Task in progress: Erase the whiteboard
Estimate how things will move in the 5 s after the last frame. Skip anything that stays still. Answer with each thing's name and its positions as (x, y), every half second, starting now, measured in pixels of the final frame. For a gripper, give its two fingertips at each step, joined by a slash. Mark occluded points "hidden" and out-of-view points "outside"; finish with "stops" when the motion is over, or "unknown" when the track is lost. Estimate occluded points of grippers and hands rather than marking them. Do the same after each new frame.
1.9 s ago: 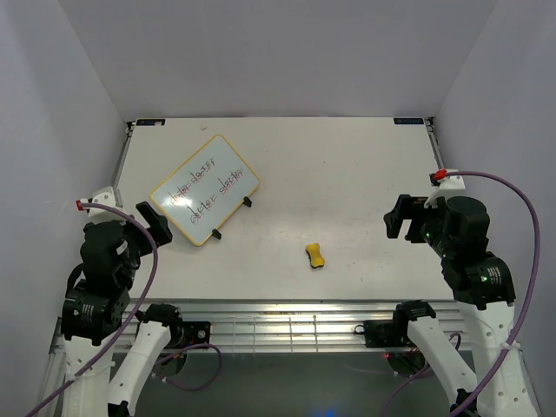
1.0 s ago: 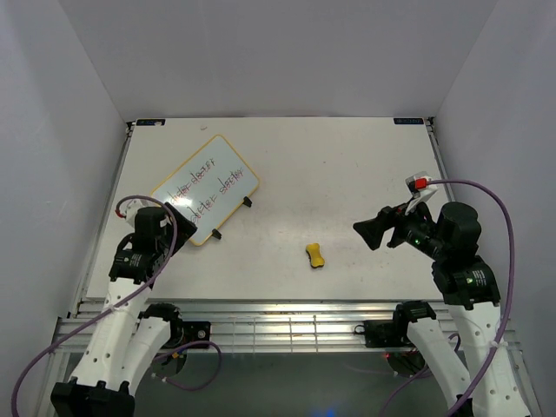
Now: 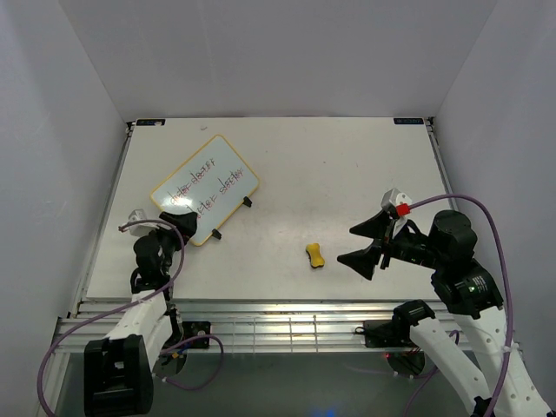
yellow-framed whiteboard: (205, 189) (205, 189) (205, 189) (205, 189) (204, 187) (195, 183) (197, 177) (207, 177) (217, 224) (225, 251) (235, 259)
robot's left gripper: (178, 226)/(193, 212) (172, 222)/(184, 209) (188, 226)/(193, 218) (179, 219)/(184, 211) (182, 211)/(183, 209) (179, 204)/(179, 204) (180, 198)/(180, 198) (187, 176)/(187, 176) (197, 232)/(197, 232) (204, 256)/(204, 255) (206, 256)/(206, 256)
robot's right gripper: (337, 256)/(348, 230) (336, 259)/(347, 231) (336, 260)/(345, 232) (334, 259)/(343, 232) (334, 259)/(343, 232) (333, 259)/(343, 232) (331, 252)/(343, 230) (327, 233)/(351, 230) (301, 254)/(323, 246) (306, 257)/(321, 252) (310, 256)/(318, 253)

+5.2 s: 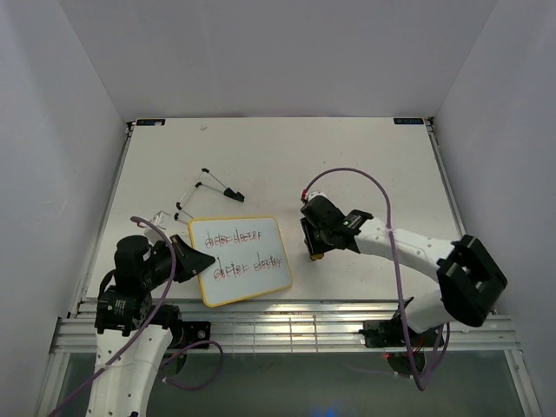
yellow-framed whiteboard: (240, 260) (265, 258) (267, 257) (268, 258) (268, 259) (268, 260) (267, 255) (267, 251) (267, 251) (268, 253) (268, 255)
yellow bone-shaped eraser: (314, 247) (274, 239) (245, 243) (251, 241) (250, 236) (235, 235) (250, 237) (268, 239) (290, 236) (279, 231) (268, 234)
robot's left gripper: (213, 258)/(214, 258) (233, 255)/(234, 255) (238, 254)/(238, 253) (238, 253)/(239, 253) (238, 253)/(239, 253) (238, 255)/(238, 255) (238, 254)/(238, 254) (237, 247)/(237, 247) (238, 248)/(239, 248) (238, 249)/(238, 249) (238, 254)/(238, 254)
robot's right gripper: (310, 248)/(318, 246) (275, 243)/(281, 237) (238, 251)/(243, 244) (245, 244)/(251, 238) (238, 238)/(245, 232) (230, 235)/(236, 230) (270, 236)/(277, 233) (244, 240)/(251, 236) (298, 237)/(305, 235) (253, 227)/(260, 224) (294, 229)/(300, 227)

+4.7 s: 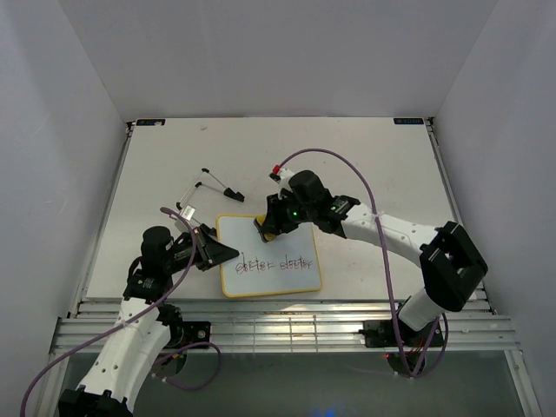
yellow bone-shaped eraser: (265, 228) (270, 239) (260, 254) (249, 262) (245, 273) (238, 282) (265, 274) (276, 275) (254, 284) (272, 275) (262, 272)
robot's right gripper: (263, 228)/(269, 225) (294, 229)/(301, 228) (252, 258)/(259, 253) (245, 263)/(252, 257) (246, 266)/(253, 260) (233, 288)/(239, 281) (248, 276)/(255, 271) (282, 278)/(289, 274) (237, 293)/(243, 287) (279, 269)/(285, 266) (257, 272)/(263, 267)

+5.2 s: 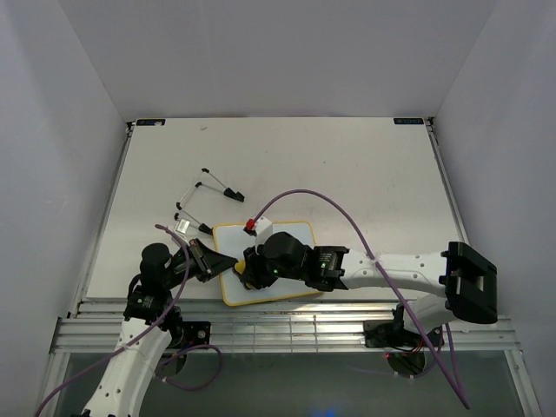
yellow-framed whiteboard: (268, 262) (268, 262) (268, 261) (269, 263) (264, 256) (266, 263) (268, 266) (268, 266) (268, 266) (267, 263) (265, 249)
yellow bone-shaped eraser: (246, 275) (270, 266) (248, 259) (264, 272) (256, 262) (296, 258) (299, 271) (319, 269) (287, 268) (277, 258) (344, 255)
robot's right gripper: (242, 276)/(248, 271) (269, 266)/(275, 261) (244, 260)/(250, 255) (257, 272)/(264, 267) (253, 263)/(260, 258) (305, 257)/(312, 255) (271, 279)/(277, 275) (317, 269)/(324, 268) (285, 270)/(291, 267) (270, 257)/(276, 254) (341, 255)/(348, 255)

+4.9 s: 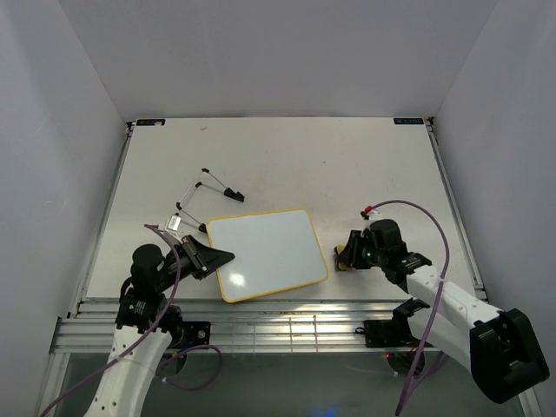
yellow-framed whiteboard: (268, 255) (249, 213) (233, 178) (218, 160) (211, 175) (210, 174) (211, 175) (215, 182) (215, 182) (211, 181) (207, 180)
yellow bone-shaped eraser: (341, 258) (363, 234) (368, 245) stops
robot's left gripper: (233, 255)/(233, 254) (217, 219)/(217, 219) (211, 184)/(211, 183) (198, 172)/(199, 172) (183, 181)/(183, 181) (186, 183)/(187, 183) (183, 177)/(183, 177) (190, 185)/(191, 185) (191, 183)/(192, 183) (188, 184)/(189, 185) (186, 192)/(188, 192)
robot's right gripper: (338, 257)/(345, 257) (361, 232)/(369, 233) (354, 241)/(379, 244) (348, 232)/(374, 232) (341, 239)/(364, 236) (340, 241)/(361, 236) (339, 242)/(360, 237) (338, 244)/(359, 239) stops

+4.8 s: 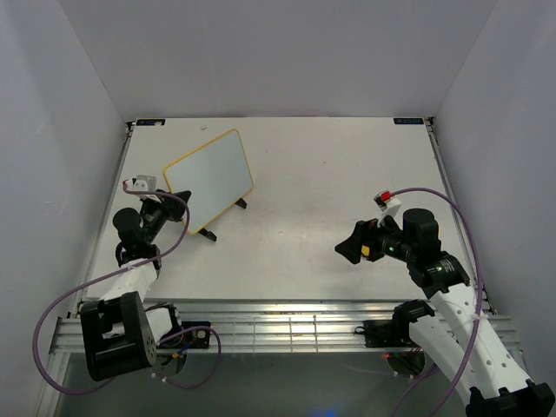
yellow-framed whiteboard: (209, 181) (201, 179) (193, 179) (191, 182) (188, 186) (186, 189) (184, 190) (172, 192) stops
black and silver easel stand: (209, 203) (202, 204) (196, 204) (196, 205) (195, 205) (195, 206) (195, 206) (186, 213) (181, 214) stops
robot's left gripper: (184, 191)/(187, 192) (180, 193)/(183, 193) (175, 198)/(178, 198) (172, 207)/(175, 207) (171, 208)/(173, 208) (172, 210)/(175, 209) (170, 212)/(173, 210) (159, 213)/(163, 211) (154, 219)/(160, 216) (162, 216)/(166, 214) (169, 220)/(170, 219)

